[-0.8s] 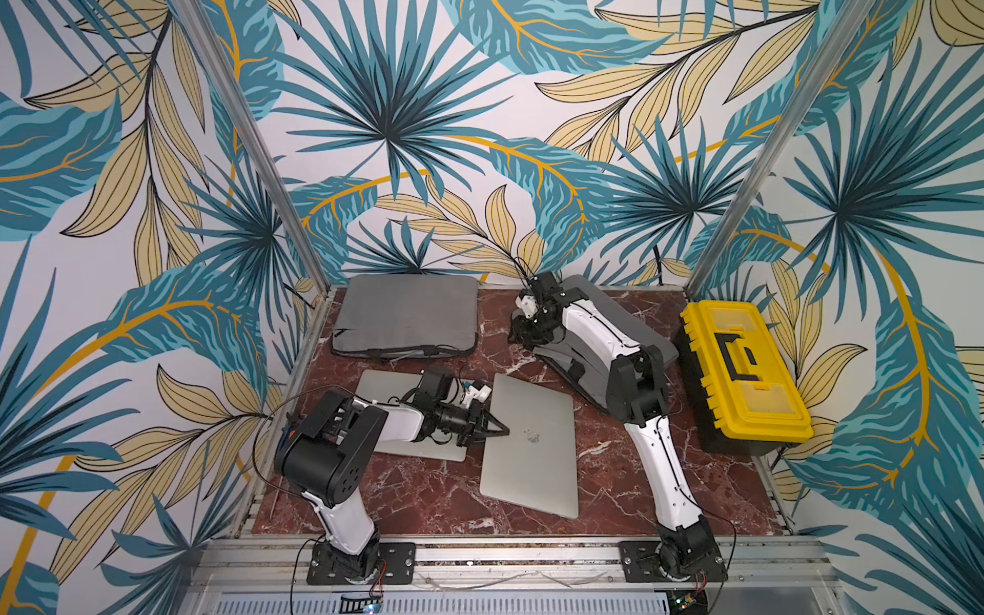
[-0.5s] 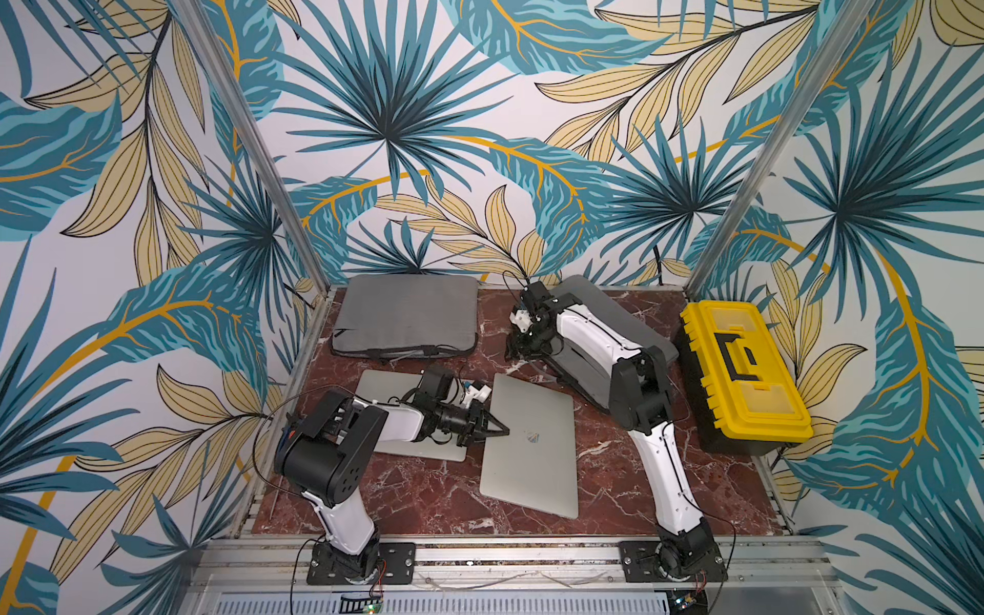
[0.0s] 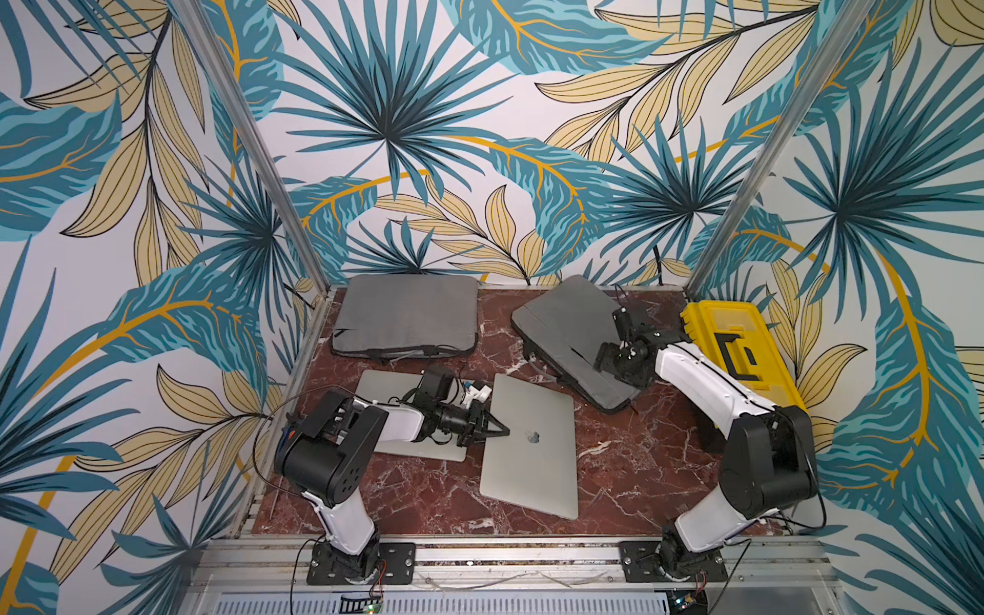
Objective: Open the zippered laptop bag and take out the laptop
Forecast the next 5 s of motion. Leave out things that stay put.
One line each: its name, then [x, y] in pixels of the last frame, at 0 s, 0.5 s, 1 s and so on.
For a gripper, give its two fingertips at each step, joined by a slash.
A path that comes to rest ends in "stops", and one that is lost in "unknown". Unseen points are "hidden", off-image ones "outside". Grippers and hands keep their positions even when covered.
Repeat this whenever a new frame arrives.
gray zippered laptop bag: [592, 340] [592, 340] [583, 335] [569, 329] [562, 326] stops
left gripper: [509, 432]/[506, 435] [509, 432]/[506, 435] [511, 432]/[508, 435] [522, 431]/[519, 434] [530, 434]/[527, 437] [527, 441]/[524, 444] [526, 440]/[523, 443] [516, 421]/[497, 442] [480, 396]/[465, 418] [437, 380]/[401, 395] [413, 380]/[355, 388]
right gripper: [595, 366]/[601, 369] [610, 378]/[618, 384] [618, 364]/[624, 370] [615, 346]/[622, 353] [611, 339]/[617, 345] [613, 337]/[619, 342] [616, 338]/[623, 344] [621, 346]/[621, 362] [626, 359]/[621, 378] [630, 365]/[625, 384] [630, 365]/[627, 385]

